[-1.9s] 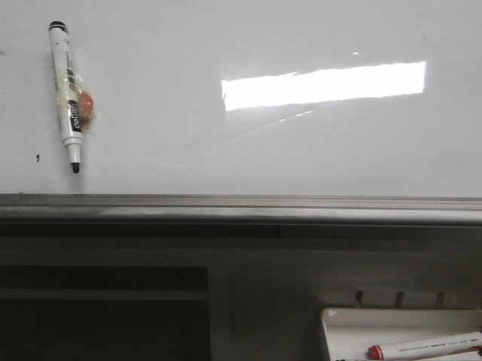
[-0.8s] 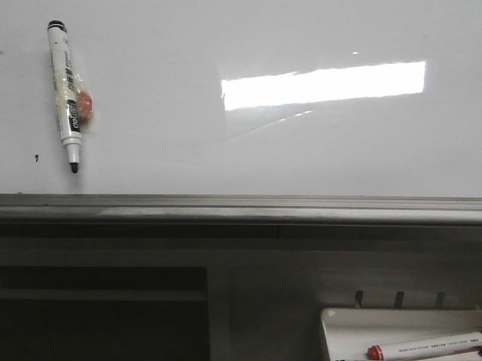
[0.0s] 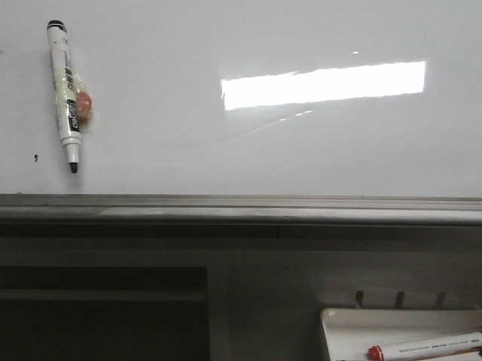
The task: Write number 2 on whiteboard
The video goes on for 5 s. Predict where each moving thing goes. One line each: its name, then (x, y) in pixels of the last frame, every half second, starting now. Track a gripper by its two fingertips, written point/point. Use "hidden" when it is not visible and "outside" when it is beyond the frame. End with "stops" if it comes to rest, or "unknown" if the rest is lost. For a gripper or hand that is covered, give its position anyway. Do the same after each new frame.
black whiteboard marker with taped red magnet: (68, 96) (68, 96) (68, 96) (68, 96) (68, 96) (76, 94) (105, 86) (159, 73) (179, 67) (176, 66) (172, 64)
left gripper: outside outside outside (0, 4)/(27, 54) (53, 49)/(91, 100) (81, 85)/(102, 127) (100, 104)/(108, 140) (119, 106)/(133, 143) (120, 95)/(139, 142) (109, 75)/(131, 139) (99, 55)/(123, 136)
right gripper: outside outside outside outside outside outside outside (305, 49)/(358, 49) (273, 50)/(321, 51) (221, 52)/(261, 54) (168, 54)/(200, 57)

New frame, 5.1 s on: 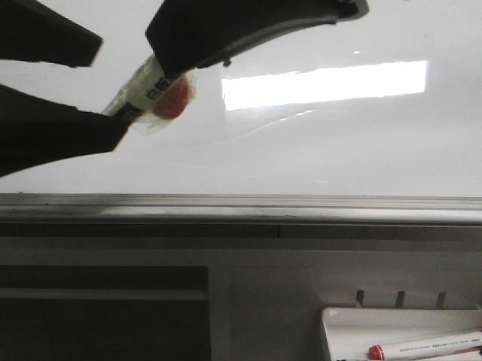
black whiteboard marker with taped red magnet: (172, 64) (152, 22) (147, 22) (142, 17) (139, 7) (142, 17) (178, 0) (173, 62) (200, 43) (226, 25) (175, 37)
left gripper: (96, 51)/(122, 135) outside outside outside outside outside outside outside outside outside (61, 56)/(83, 109)
right gripper: (158, 54)/(188, 57) (150, 9)/(178, 11) (142, 14)/(170, 15) (134, 17)/(163, 17) outside (139, 9)/(162, 8) outside (172, 48)/(194, 49) (204, 27)/(227, 27) (236, 6)/(260, 6) (176, 14)/(206, 15)

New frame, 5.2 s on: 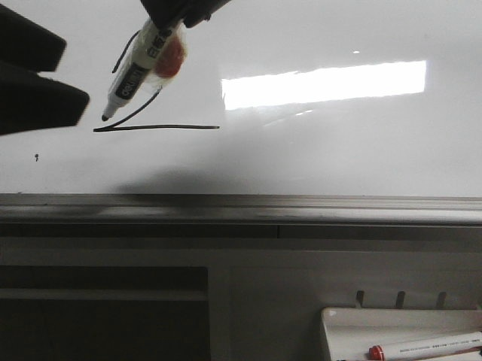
black whiteboard marker with taped red magnet: (154, 41) (126, 49) (126, 49) (109, 36) hidden (7, 70) (7, 73) (27, 65) (35, 68) (35, 70) (43, 88)
left gripper: (61, 56)/(83, 109) (95, 84)/(123, 136) (97, 88)/(117, 121) (87, 79)/(109, 104) outside (4, 58)/(17, 122) (8, 53)/(19, 121) (30, 37)/(41, 110) (44, 37)/(53, 111) (49, 39)/(60, 111) (38, 27)/(55, 98)
right gripper: (153, 17)/(185, 18) (116, 25)/(158, 26) (114, 23)/(166, 25) (90, 8)/(185, 6) outside outside outside outside outside outside outside

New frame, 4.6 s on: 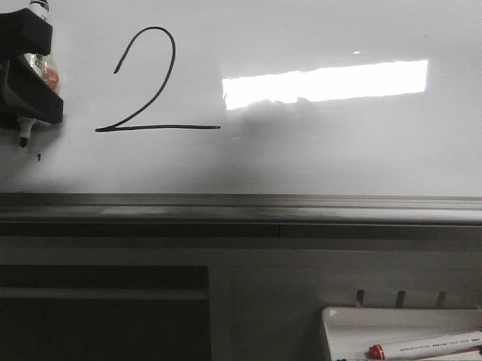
black whiteboard marker with taped red magnet: (35, 70) (45, 93) (55, 116) (56, 120) stops
left gripper: (50, 40)/(61, 111) (36, 24)/(53, 95) (22, 9)/(46, 79) (0, 0)/(23, 35) outside outside outside outside outside outside outside

